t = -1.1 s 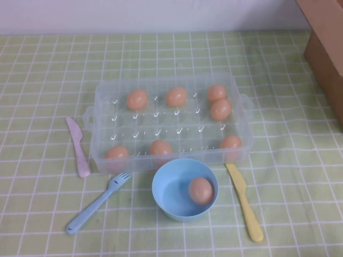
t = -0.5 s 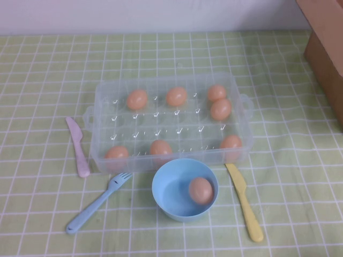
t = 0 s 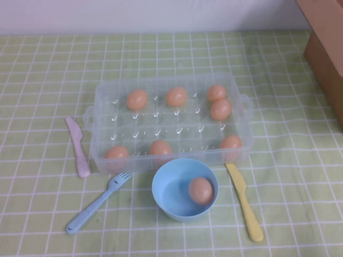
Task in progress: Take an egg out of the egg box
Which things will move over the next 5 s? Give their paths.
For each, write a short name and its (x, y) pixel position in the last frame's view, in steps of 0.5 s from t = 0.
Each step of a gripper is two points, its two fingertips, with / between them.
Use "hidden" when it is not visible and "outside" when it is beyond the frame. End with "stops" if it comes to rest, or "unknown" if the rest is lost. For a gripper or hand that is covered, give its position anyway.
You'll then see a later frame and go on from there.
brown egg: (231, 146) (231, 146) (231, 146) (231, 146) (231, 146) (231, 146) (232, 147) (232, 147) (232, 149) (229, 139) (215, 129)
robot's right gripper: outside outside outside outside (342, 125)/(342, 125) (254, 114)/(254, 114) (224, 135)/(240, 124) (223, 146)/(240, 136) (221, 150)/(238, 141) (221, 150)/(237, 141) (208, 100)/(226, 92)

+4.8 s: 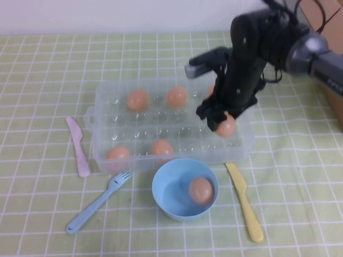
brown egg: (225, 125) (201, 134) (195, 175) (179, 187) (174, 199) (175, 203) stops
robot's right gripper: (213, 125)/(230, 117) (188, 134)/(206, 120) (183, 185)/(197, 167) (176, 187)/(191, 169) (208, 138)/(208, 138) outside outside outside outside outside outside

